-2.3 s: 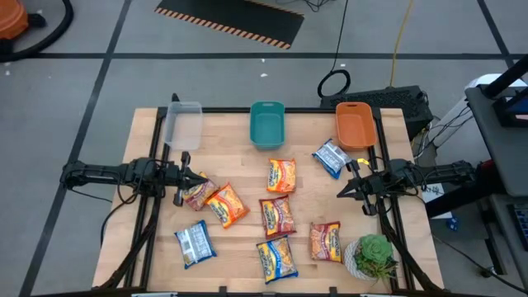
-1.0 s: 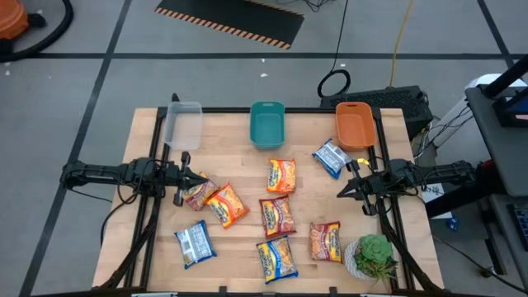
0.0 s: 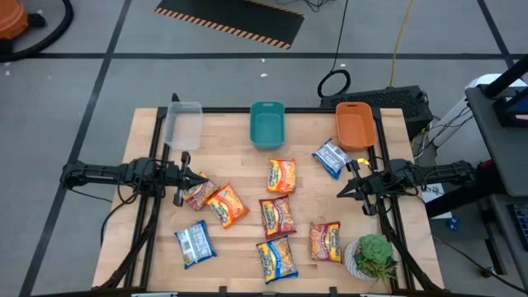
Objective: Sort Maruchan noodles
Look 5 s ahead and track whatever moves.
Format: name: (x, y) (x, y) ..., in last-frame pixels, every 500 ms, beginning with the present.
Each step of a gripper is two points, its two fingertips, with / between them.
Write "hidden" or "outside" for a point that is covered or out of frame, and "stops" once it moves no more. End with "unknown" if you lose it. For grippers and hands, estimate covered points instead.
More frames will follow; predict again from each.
robot's left gripper: (208, 181)/(208, 182) (208, 181)/(208, 182) (208, 181)/(208, 182) (208, 181)/(208, 182) (208, 181)/(208, 182) (208, 181)/(208, 182) (208, 181)/(208, 182) (208, 181)/(208, 182) (208, 181)/(208, 182) (205, 176)/(205, 177) (198, 168)/(198, 168)
robot's right gripper: (337, 198)/(337, 198) (335, 194)/(335, 194) (344, 185)/(344, 185) (353, 172)/(353, 172) (341, 153)/(341, 153) (320, 146)/(320, 146) (321, 144)/(323, 140) (317, 146)/(320, 139) (302, 150)/(305, 142) (303, 152)/(306, 145) (307, 155)/(310, 149)

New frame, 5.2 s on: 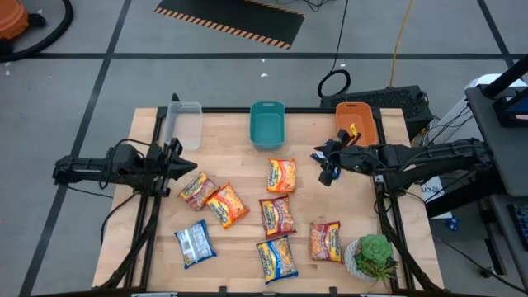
robot's left gripper: (199, 166)/(199, 167) (208, 162)/(207, 163) (214, 163)/(214, 164) (213, 160)/(213, 161) (213, 157)/(213, 158) (213, 157)/(213, 158) (213, 157)/(213, 158) (213, 157)/(213, 158) (213, 157)/(213, 158) (217, 150)/(217, 151) (225, 144)/(228, 157)
robot's right gripper: (311, 155)/(315, 149) (321, 157)/(325, 150) (322, 165)/(330, 158) (336, 174)/(348, 167) (335, 181)/(346, 173) (333, 178)/(343, 171) (330, 175)/(339, 170) (333, 173)/(334, 172) (337, 176)/(337, 176) (329, 171)/(329, 171) (323, 167)/(323, 167)

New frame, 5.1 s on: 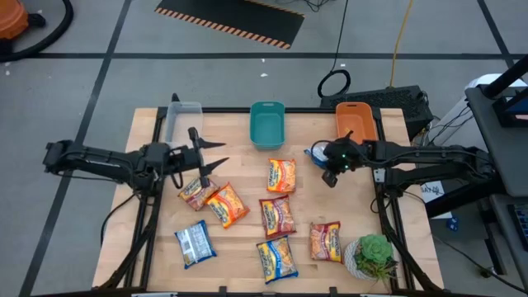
blue noodle packet: (323, 155) (316, 158) (307, 164) (299, 171) (295, 172) (293, 168) (292, 166) (292, 166) (293, 164) stops
robot's left gripper: (227, 144)/(231, 158) (240, 146)/(243, 160) (257, 148)/(262, 168) (274, 161)/(274, 183) (279, 162)/(279, 182) (280, 156)/(282, 175) (281, 158)/(283, 176) (282, 160)/(283, 170) stops
robot's right gripper: (320, 166)/(320, 166) (312, 161)/(312, 161) (309, 161)/(309, 161) (302, 168)/(302, 168) (301, 168)/(301, 168) (298, 164)/(298, 164) (296, 161)/(296, 161) (296, 161)/(296, 161) (297, 156)/(297, 156) (297, 165)/(300, 151) (298, 168)/(303, 150)

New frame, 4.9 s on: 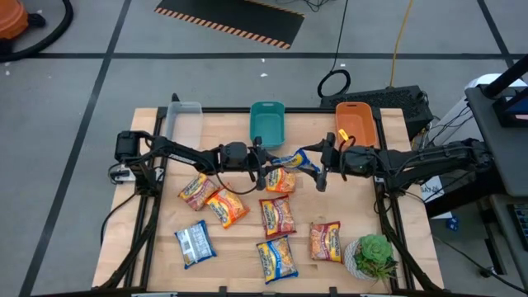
blue noodle packet: (295, 162) (294, 164) (292, 165) (292, 163) (293, 161) (299, 156) (315, 141) (328, 126) (335, 119) hidden hidden
robot's left gripper: (282, 161)/(283, 166) (282, 162)/(283, 168) (282, 161)/(283, 167) (282, 162)/(282, 168) (280, 155)/(282, 164) (279, 152)/(283, 167) (277, 153)/(281, 168) (277, 153)/(281, 167) (274, 147)/(278, 162) stops
robot's right gripper: (298, 167)/(302, 149) (299, 167)/(305, 151) (290, 170)/(295, 153) (290, 166)/(293, 157) (291, 164)/(293, 158) (298, 158)/(300, 152) (317, 144)/(320, 138) (328, 127)/(331, 121) (338, 121)/(339, 115) (350, 125)/(350, 119) (356, 129)/(355, 123)

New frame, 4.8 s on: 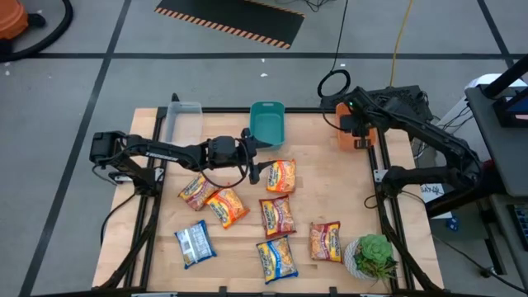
robot's left gripper: (273, 146)/(276, 161) (272, 146)/(276, 162) (272, 146)/(276, 162) (272, 147)/(275, 162) (272, 147)/(275, 163) (272, 150)/(275, 165) (274, 160)/(276, 176) (275, 183)/(274, 200) (268, 208)/(263, 225) (264, 210)/(259, 227) (260, 210)/(255, 227)
robot's right gripper: (353, 127)/(353, 121) (356, 136)/(356, 130) (356, 138)/(355, 130) (354, 134)/(355, 124) (330, 155)/(334, 146) (304, 181)/(304, 170) (304, 205)/(303, 195) (304, 224)/(305, 214) (286, 246)/(286, 234) (280, 253)/(279, 243) (287, 245)/(285, 236)

